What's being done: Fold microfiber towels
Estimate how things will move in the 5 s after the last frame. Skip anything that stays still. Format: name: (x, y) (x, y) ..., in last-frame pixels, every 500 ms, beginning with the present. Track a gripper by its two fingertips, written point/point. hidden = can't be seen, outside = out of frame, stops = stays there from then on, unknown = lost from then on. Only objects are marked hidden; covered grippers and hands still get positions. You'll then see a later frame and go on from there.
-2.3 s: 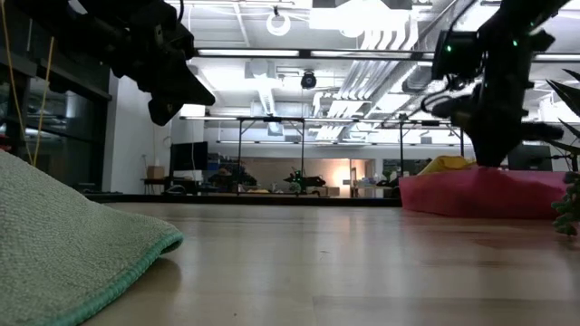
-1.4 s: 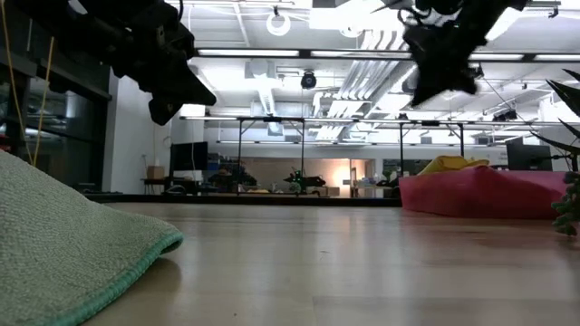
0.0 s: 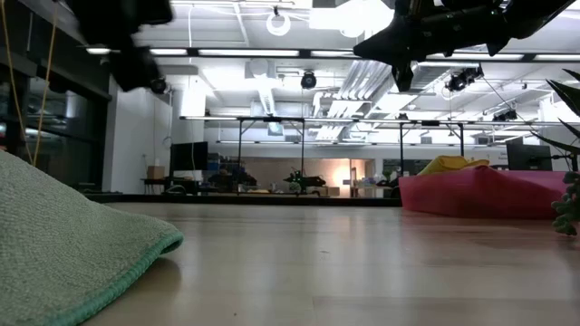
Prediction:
green microfiber towel: (60, 241) (60, 241) (60, 241) (60, 241) (60, 241) (60, 241) (61, 241) (62, 230) (105, 195) (163, 178) (188, 168)
robot's left gripper: (154, 86)/(141, 61) outside outside outside outside outside outside outside (162, 118)/(162, 118) (216, 87)/(216, 87) (219, 79)/(219, 79)
robot's right gripper: (354, 51)/(354, 51) (356, 61)/(356, 61) (357, 70)/(357, 70) (358, 75)/(358, 75) (361, 84)/(361, 84) (363, 89)/(363, 89) (363, 89)/(363, 89) (363, 90)/(363, 90) (363, 92)/(363, 92) (362, 89)/(362, 91) (326, 134)/(331, 143)

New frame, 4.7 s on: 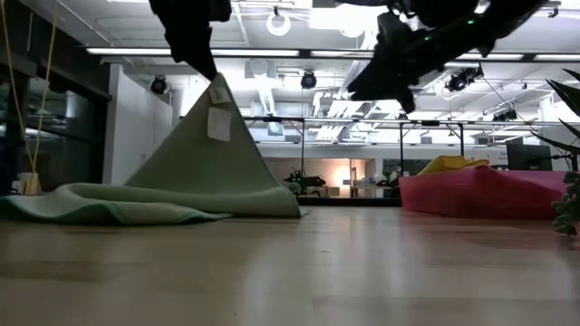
green microfiber towel: (181, 172) (192, 166) (223, 154) (238, 159) (236, 167) (236, 170) (236, 170) (238, 168) (243, 165) (252, 159) (277, 141)
robot's left gripper: (216, 82)/(216, 82) (221, 75)/(221, 75) (242, 3)/(242, 3) (239, 42)/(239, 42) (249, 70)/(249, 70) (251, 70)/(251, 70) (256, 67)/(256, 67) (257, 66)/(257, 66) (257, 66)/(257, 66) (236, 49)/(236, 49) (225, 34)/(225, 34)
robot's right gripper: (349, 91)/(351, 98) (313, 159)/(319, 167) (322, 152)/(324, 156) (361, 163)/(360, 168) (353, 185)/(348, 189) (325, 187)/(319, 186) (318, 217)/(313, 215) (315, 219)/(313, 216) (323, 218)/(323, 218) (334, 101)/(334, 101) (336, 52)/(336, 52)

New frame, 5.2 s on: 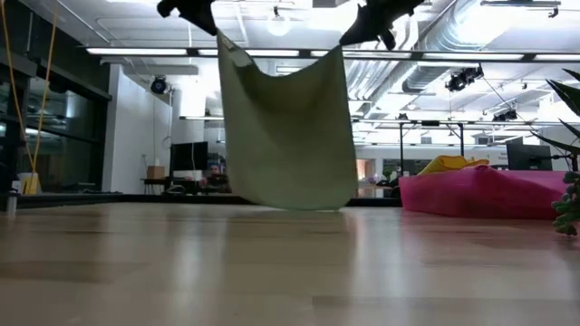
green microfiber towel: (287, 133) (270, 133) (277, 136) (264, 137) (238, 141) (212, 145) (236, 156) (228, 188) (228, 194) stops
robot's left gripper: (215, 35)/(215, 35) (196, 45)/(196, 45) (183, 70)/(183, 70) (183, 56)/(183, 56) (190, 54)/(190, 54) (232, 42)/(232, 42) (263, 25)/(263, 25) (200, 113)/(200, 113) (184, 140)/(184, 140) (185, 140)/(185, 140) (196, 138)/(196, 138)
robot's right gripper: (339, 44)/(339, 44) (344, 44)/(344, 44) (357, 59)/(357, 59) (363, 59)/(363, 59) (358, 57)/(358, 57) (360, 60)/(360, 60) (362, 62)/(362, 62) (370, 62)/(370, 62) (354, 73)/(354, 75) (381, 158)/(371, 166) (290, 170)/(297, 169)

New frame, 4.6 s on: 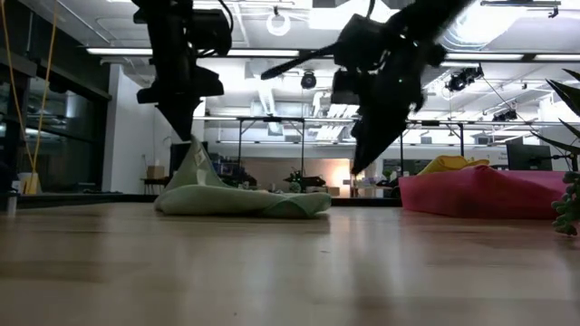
green microfiber towel: (228, 194) (229, 194) (229, 194) (229, 194) (230, 194) (232, 192) (234, 191) (232, 182) stops
robot's left gripper: (186, 140)/(186, 140) (197, 138)/(197, 138) (199, 138)/(199, 138) (199, 138)/(199, 138) (199, 137)/(199, 137) (199, 137)/(199, 137) (200, 133)/(200, 133) (210, 101)/(211, 101) stops
robot's right gripper: (363, 168)/(357, 174) (287, 181)/(295, 179) (291, 191)/(299, 186) (279, 195)/(288, 193) (289, 208)/(299, 204) (309, 200)/(312, 197) (313, 177)/(313, 177) (308, 140)/(309, 140) (300, 179)/(303, 177) (307, 199)/(311, 194) (303, 196)/(304, 196)

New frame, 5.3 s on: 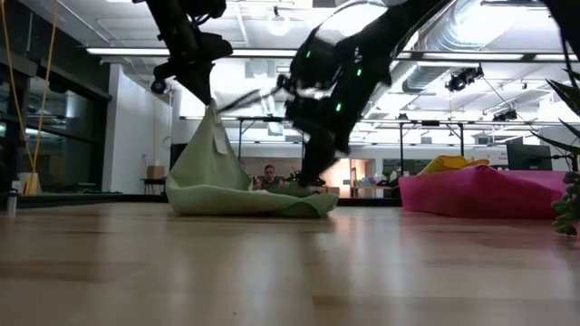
green microfiber towel: (234, 182) (260, 151) (265, 125) (263, 128) (273, 137) (304, 151) (353, 167) (367, 168) (365, 168) (348, 165) (311, 157)
robot's left gripper: (208, 104)/(208, 104) (204, 56)/(204, 56) (192, 39)/(192, 39) (182, 57)/(182, 57) (179, 73)/(179, 73) (154, 38)/(154, 38) (169, 40)/(169, 40) (227, 98)/(232, 96) (306, 149)/(315, 149) (292, 174)/(299, 178) (225, 165)/(228, 167)
robot's right gripper: (301, 187)/(301, 187) (338, 99)/(338, 99) (344, 60)/(344, 60) (351, 64)/(351, 64) (355, 66)/(355, 66) (355, 66)/(355, 66) (359, 69)/(359, 69) (358, 69)/(358, 69) (353, 70)/(353, 70) (309, 47)/(309, 47) (288, 20)/(288, 20)

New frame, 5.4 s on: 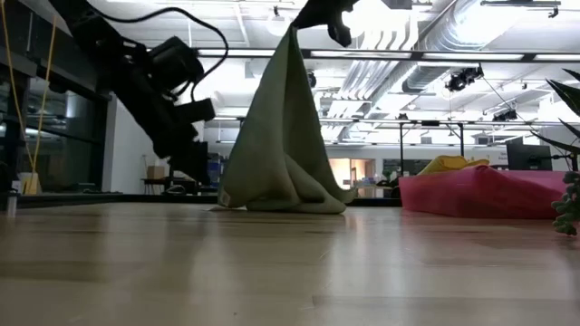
green microfiber towel: (281, 150) (282, 151) (284, 151) (288, 148) (297, 139) (312, 139) stops
robot's left gripper: (208, 181)/(210, 184) (224, 201)/(226, 209) (225, 193)/(226, 201) (228, 191)/(228, 195) (233, 194)/(231, 199) (222, 204)/(218, 209) (210, 202)/(206, 207) (210, 199)/(206, 203) (186, 182)/(181, 184) (186, 189)/(175, 193) (188, 208)/(178, 215)
robot's right gripper: (295, 26)/(295, 26) (299, 30)/(299, 30) (299, 29)/(299, 29) (301, 28)/(301, 28) (323, 1)/(323, 1) outside outside outside stops

